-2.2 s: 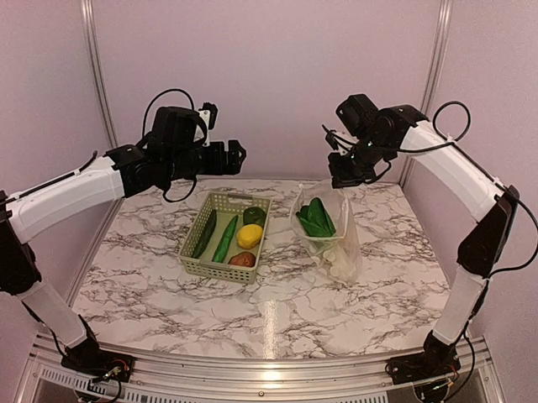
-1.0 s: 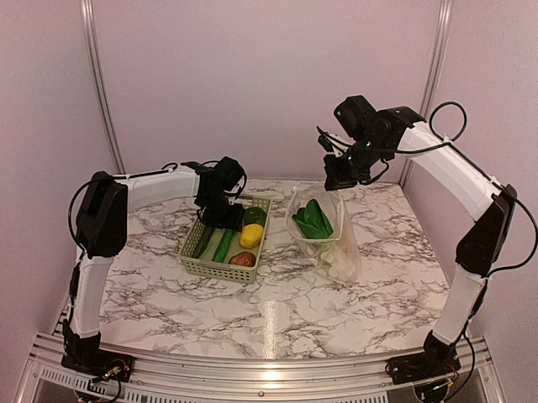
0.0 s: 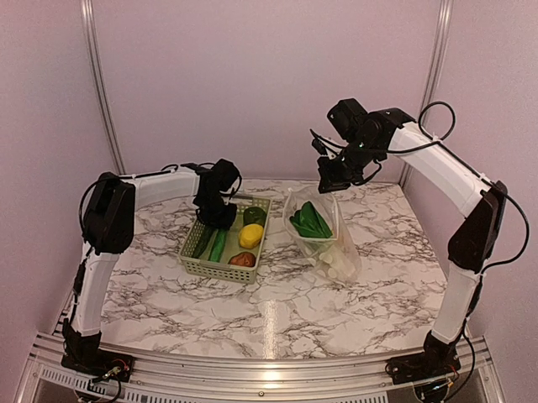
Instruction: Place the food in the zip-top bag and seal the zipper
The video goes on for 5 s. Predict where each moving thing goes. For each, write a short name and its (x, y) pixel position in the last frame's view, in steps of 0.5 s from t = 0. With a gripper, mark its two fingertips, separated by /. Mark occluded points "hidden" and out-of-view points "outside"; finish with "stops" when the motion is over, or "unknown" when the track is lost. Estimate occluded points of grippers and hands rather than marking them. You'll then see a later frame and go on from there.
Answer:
bright green cucumber: (220, 240) (254, 211) (289, 181) (308, 203) (310, 237) (304, 247) (307, 244) (316, 239) (324, 234) (325, 228) (329, 226)
leafy green bok choy: (321, 236) (321, 236) (321, 236) (322, 236) (322, 236) (320, 235) (320, 233) (324, 230) (328, 227) (325, 230) (322, 238)
robot's left gripper: (220, 227)/(227, 228) (250, 136)/(257, 131) (287, 159)/(294, 155) (299, 189)/(309, 183) (264, 164)/(283, 152) (254, 202)/(268, 194) (269, 223)/(281, 219) (278, 226)/(281, 225) (302, 215)/(303, 215) (300, 204)/(301, 203) (301, 200)/(301, 200)

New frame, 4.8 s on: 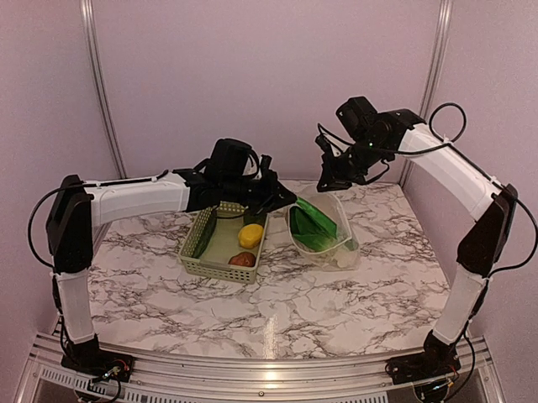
bright green cucumber: (324, 224) (335, 229) (325, 228) (322, 228) stops
dark green cucumber: (205, 234) (205, 234) (205, 234) (205, 234) (205, 234) (209, 235) (214, 236) (219, 237) (219, 236) (216, 233) (234, 194)
robot's left gripper: (294, 200)/(295, 200) (300, 207)/(303, 205) (291, 192)/(306, 186) (255, 177)/(272, 170) (220, 208)/(236, 209) (210, 214)/(228, 218) (211, 225)/(226, 228) (211, 227)/(227, 229) (214, 218)/(224, 217) (218, 220)/(223, 220) (222, 157)/(228, 154)

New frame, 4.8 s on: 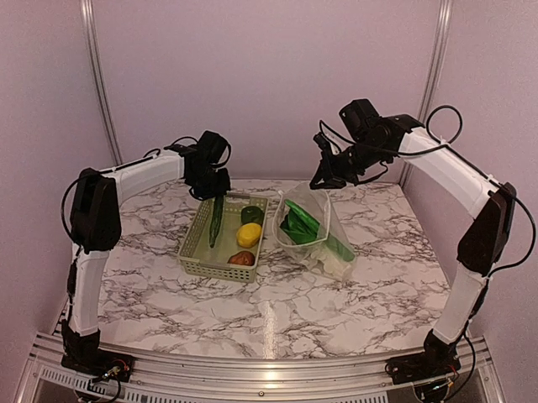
dark green cucumber: (217, 217) (265, 163) (296, 187) (299, 227) (297, 241) (297, 241) (297, 241) (300, 239) (302, 237) (300, 241) (299, 243)
robot's left gripper: (218, 193)/(224, 192) (270, 130)/(274, 126) (288, 158)/(292, 154) (284, 181)/(301, 165) (260, 161)/(285, 147) (264, 207)/(273, 206) (270, 215)/(278, 214) (282, 208)/(283, 208) (284, 208)/(287, 208) (275, 206)/(283, 208) (273, 217)/(280, 218)

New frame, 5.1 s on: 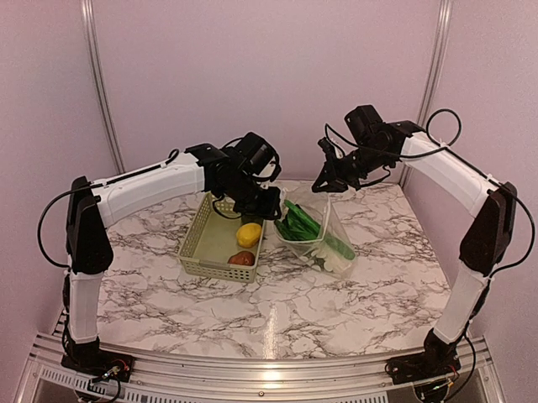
clear zip-top bag: (316, 230) (317, 230) (324, 224) (328, 214) (320, 216) stops
bright green cucumber: (319, 229) (321, 229) (327, 223) (332, 213) (324, 219) stops
dark green cucumber: (298, 243) (299, 243) (311, 239) (317, 230) (302, 235) stops
leafy green bok choy: (314, 236) (315, 236) (321, 232) (324, 224) (314, 229) stops
robot's left gripper: (270, 216)/(280, 217) (283, 210)/(283, 210) (297, 192)/(297, 192) (301, 179)/(301, 179) (305, 171)/(306, 171) (301, 169)/(305, 167) (258, 167)/(283, 153) (212, 183)/(241, 183) (228, 230)/(251, 238) (230, 259)/(250, 268) (231, 253)/(246, 260)
robot's right gripper: (313, 190)/(313, 190) (313, 190)/(313, 190) (324, 191)/(329, 192) (336, 177)/(336, 177) (344, 185)/(344, 185) (341, 184)/(341, 184) stops

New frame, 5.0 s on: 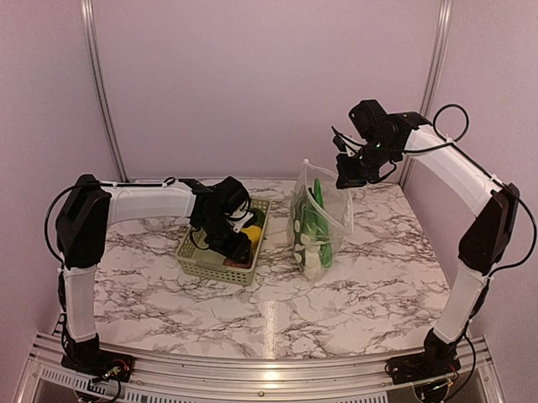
bright green cucumber: (323, 222) (323, 222) (323, 222) (323, 222) (321, 223) (320, 223) (319, 224) (318, 224) (325, 222) (337, 217) (329, 219)
dark green cucumber: (300, 238) (300, 238) (300, 238) (300, 238) (299, 238) (298, 238) (297, 238) (296, 237) (302, 232) (313, 220) (304, 227)
reddish-brown potato: (239, 259) (258, 197) (328, 156) (323, 173) (313, 248) (312, 248) (311, 248) (311, 249) (318, 246) (331, 241) (324, 246)
leafy green bok choy: (312, 231) (312, 231) (312, 231) (312, 231) (309, 231) (309, 231) (308, 231) (307, 231) (314, 229) (326, 225) (317, 228)
robot's left gripper: (232, 255)/(246, 262) (250, 190)/(266, 194) (316, 155)/(333, 157) (309, 170)/(331, 170) (297, 170)/(330, 170) (288, 196)/(305, 196) (301, 206)/(301, 206) (301, 201)/(301, 201) (302, 197)/(302, 197) (307, 188)/(307, 188) (309, 186)/(309, 186)
robot's right gripper: (338, 186)/(338, 186) (337, 187)/(337, 187) (336, 187)/(336, 187) (336, 187)/(336, 187) (335, 187)/(335, 187) (333, 186)/(333, 186) (329, 192)/(334, 193) (327, 194)/(337, 196) (336, 210)/(337, 210) (348, 196)/(348, 196) (341, 193)/(349, 194)

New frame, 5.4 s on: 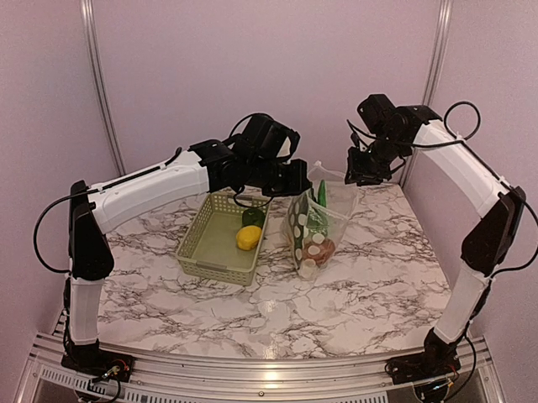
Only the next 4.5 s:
yellow lemon: (248, 238) (248, 238) (248, 238) (248, 238) (248, 238) (248, 238) (248, 239) (242, 238) (235, 237) (235, 237)
robot's left gripper: (308, 186)/(308, 186) (307, 185)/(307, 185) (272, 182)/(305, 176) (213, 149)/(249, 148) (225, 211)/(250, 212) (233, 234)/(256, 235) (239, 234)/(258, 236) (227, 225)/(241, 227) (247, 165)/(266, 164) (218, 221)/(243, 229)
robot's right gripper: (346, 182)/(357, 184) (350, 199)/(353, 199) (349, 191)/(349, 191) (347, 191)/(347, 191) (347, 193)/(347, 193) stops

